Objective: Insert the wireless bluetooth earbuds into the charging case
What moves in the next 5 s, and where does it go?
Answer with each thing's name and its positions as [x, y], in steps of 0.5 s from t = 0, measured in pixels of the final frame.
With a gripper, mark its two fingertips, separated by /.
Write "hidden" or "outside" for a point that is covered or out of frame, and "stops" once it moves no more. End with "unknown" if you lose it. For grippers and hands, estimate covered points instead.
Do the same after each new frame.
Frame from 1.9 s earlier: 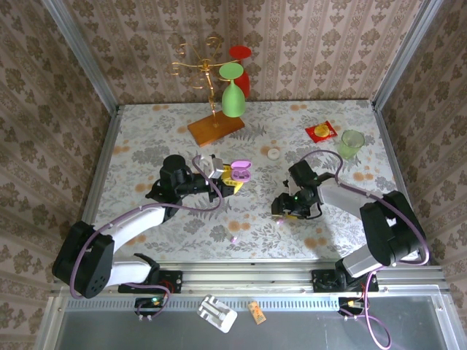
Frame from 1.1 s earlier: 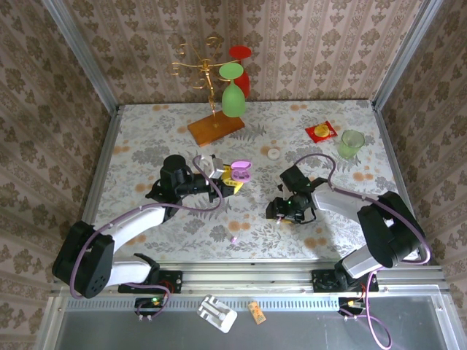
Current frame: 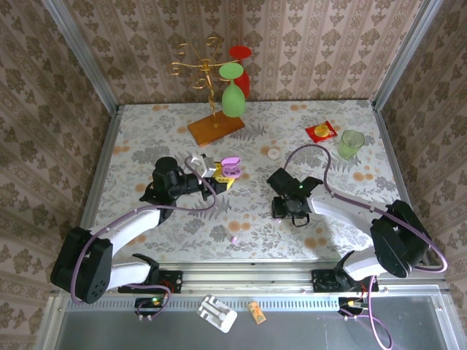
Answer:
purple charging case: [231, 167] [230, 162] [230, 158] [229, 159] [228, 161] [225, 164] [219, 161] stops
robot's left gripper: [230, 170]/[233, 178] [228, 165]/[231, 172] [229, 162]/[233, 169] [229, 161]/[233, 169] [227, 164]/[231, 171] [225, 169]/[229, 176] [218, 164]/[223, 171] stops
robot's right gripper: [278, 212]/[291, 212] [276, 210]/[287, 209] [273, 214]/[280, 212] [274, 216]/[279, 215] [274, 216]/[277, 216] [274, 201]/[277, 200] [282, 202]/[287, 199] [282, 202]/[287, 199] [282, 205]/[287, 202] [282, 205]/[286, 202] [281, 201]/[285, 199]

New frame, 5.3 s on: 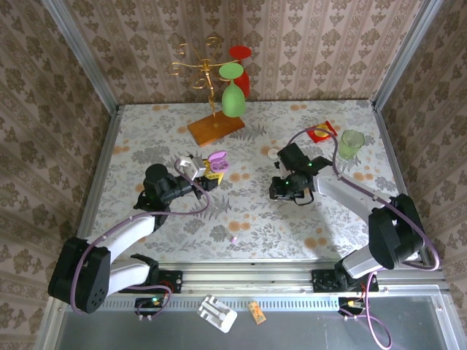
purple charging case: [218, 162] [220, 164] [223, 166] [227, 169] [229, 170] [230, 172] [231, 173] [231, 173] [231, 173] [229, 171] [224, 164]
purple earbud: hidden [260, 194] [256, 187] [258, 195] [245, 188] [235, 181] [231, 177] [229, 177] [228, 178] [225, 175] [221, 169]
robot's left gripper: [218, 165]/[222, 172] [219, 167]/[223, 174] [223, 170]/[227, 177] [227, 172]/[230, 180] [229, 174]/[232, 181] [230, 176]/[233, 183] [231, 176]/[234, 184] [231, 176]/[234, 183] [231, 176]/[234, 183] [231, 176]/[234, 183] [226, 168]/[230, 176]
robot's right gripper: [273, 196]/[276, 196] [262, 192]/[264, 193] [256, 182]/[258, 185] [258, 191]/[260, 194] [245, 183]/[247, 185] [235, 176]/[237, 177] [231, 172]/[233, 174] [228, 174]/[230, 176] [227, 173]/[230, 176] [228, 173]/[234, 176] [248, 184]/[255, 185]

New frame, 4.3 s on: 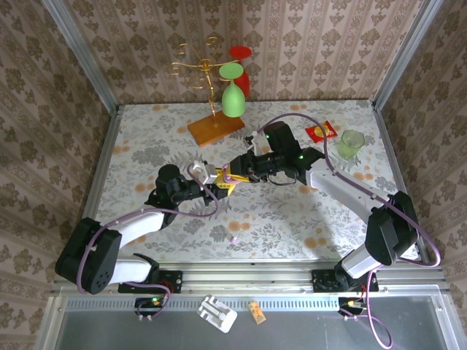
purple charging case: [231, 174] [226, 167] [221, 160] stops
purple earbud: [227, 178] [223, 171] [219, 165] stops
purple earbud: [233, 239] [233, 239] [233, 239] [233, 239] [234, 240] [249, 223] [266, 211] [270, 212] [271, 213] [272, 215] [274, 218]
robot's left gripper: [231, 176]/[234, 183] [229, 172]/[232, 180] [222, 164]/[226, 171] stops
robot's right gripper: [227, 173]/[232, 176] [236, 173]/[243, 176] [253, 210]/[262, 212] [234, 234]/[241, 236] [232, 236]/[235, 237] [244, 218]/[247, 219] [267, 206]/[270, 207] [276, 205]/[283, 207] [261, 201]/[268, 202] [264, 209]/[271, 210] [267, 214]/[273, 214]

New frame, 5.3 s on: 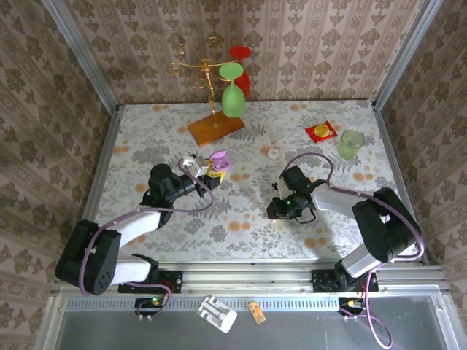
purple charging case: [220, 160] [220, 161] [222, 162] [227, 165] [234, 167] [235, 164] [235, 163] [235, 164] stops
purple earbud: [218, 166] [219, 166] [220, 167] [225, 170] [231, 172] [232, 169] [231, 168] [231, 169] [231, 170] hidden hidden
purple earbud: [274, 219] [274, 220] hidden hidden [242, 167] [238, 167] [237, 167] [238, 168] [238, 169] hidden hidden
robot's left gripper: [219, 164]/[224, 171] [220, 164]/[224, 171] [221, 166]/[225, 172] [229, 170]/[232, 177] [235, 172]/[238, 179] [236, 168]/[239, 175] [236, 166]/[239, 173] [236, 167]/[239, 174] [235, 169]/[238, 177] [233, 167]/[237, 174] [232, 164]/[236, 171]
robot's right gripper: [269, 216]/[273, 216] [270, 216]/[273, 217] [270, 202]/[273, 202] [256, 168]/[257, 168] [242, 164]/[244, 163] [240, 163]/[242, 162] [239, 162]/[245, 159] [239, 146]/[251, 143] [235, 153]/[249, 152] [241, 158]/[253, 160] [235, 162]/[239, 169]

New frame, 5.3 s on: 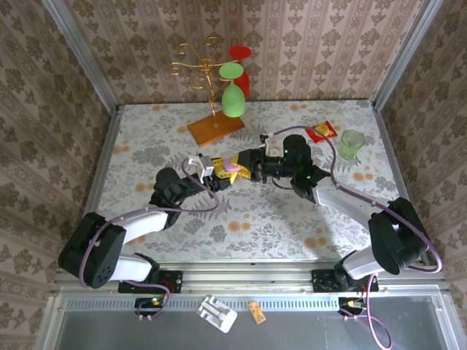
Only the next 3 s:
purple charging case: [231, 165] [247, 173] [263, 181] [275, 188] stops
robot's left gripper: [232, 164]/[236, 171] [227, 158]/[237, 177] [231, 178]/[241, 201] [228, 177]/[240, 201] [174, 150]/[200, 162] [140, 165]/[166, 167] [141, 161]/[167, 163]
robot's right gripper: [231, 162]/[234, 167] [242, 161]/[244, 165] [268, 172]/[271, 176] [272, 182]/[281, 190] [296, 152]/[322, 158] [322, 165]/[348, 169] [312, 161]/[337, 162]

